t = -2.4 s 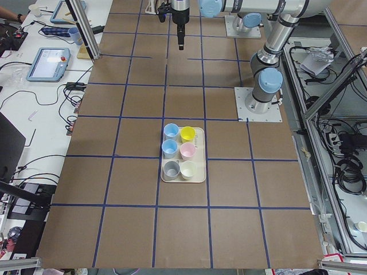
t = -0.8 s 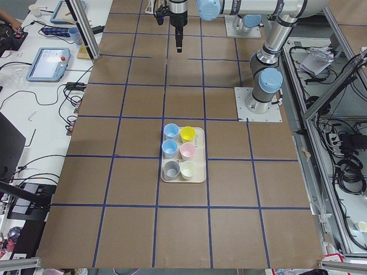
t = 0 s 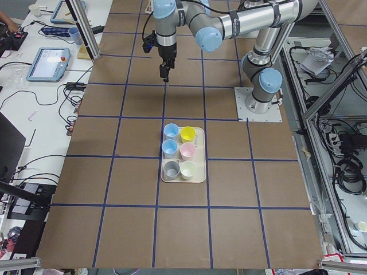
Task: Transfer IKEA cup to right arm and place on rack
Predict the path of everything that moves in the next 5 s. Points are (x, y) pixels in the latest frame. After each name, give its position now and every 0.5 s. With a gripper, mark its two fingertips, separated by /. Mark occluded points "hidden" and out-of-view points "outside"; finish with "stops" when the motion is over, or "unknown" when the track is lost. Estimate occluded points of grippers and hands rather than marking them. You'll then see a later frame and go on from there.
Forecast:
light blue cup: (171, 132) (171, 132) (171, 132) (171, 132) (171, 132) (171, 132) (172, 132) (172, 126) (168, 102) (163, 78) (160, 45)
robot's left gripper: (166, 87)/(172, 74) (164, 115)/(173, 103) (162, 127)/(174, 116) (161, 134)/(174, 123) (160, 137)/(172, 128) (161, 138)/(172, 129) (163, 139)/(172, 132) (168, 136)/(169, 135) (165, 120)/(165, 120) (160, 87)/(160, 87) (160, 46)/(160, 46)

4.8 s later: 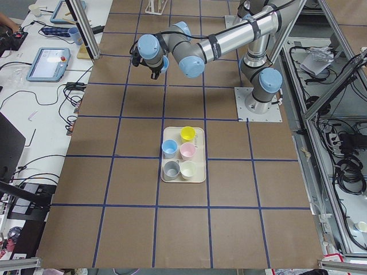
light blue cup: (161, 64) (159, 21) hidden hidden hidden hidden hidden hidden hidden hidden hidden
robot's left gripper: (159, 64)/(160, 63) (161, 26)/(161, 26) (165, 4)/(165, 3) outside outside outside stops

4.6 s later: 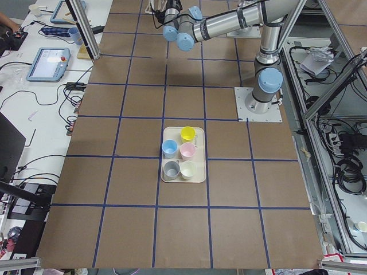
robot's left gripper: outside outside outside (177, 2)/outside (171, 21)/(160, 7) (164, 39)/(156, 24) (168, 55)/(164, 40) (177, 57)/(175, 45) (182, 52)/(182, 41) stops

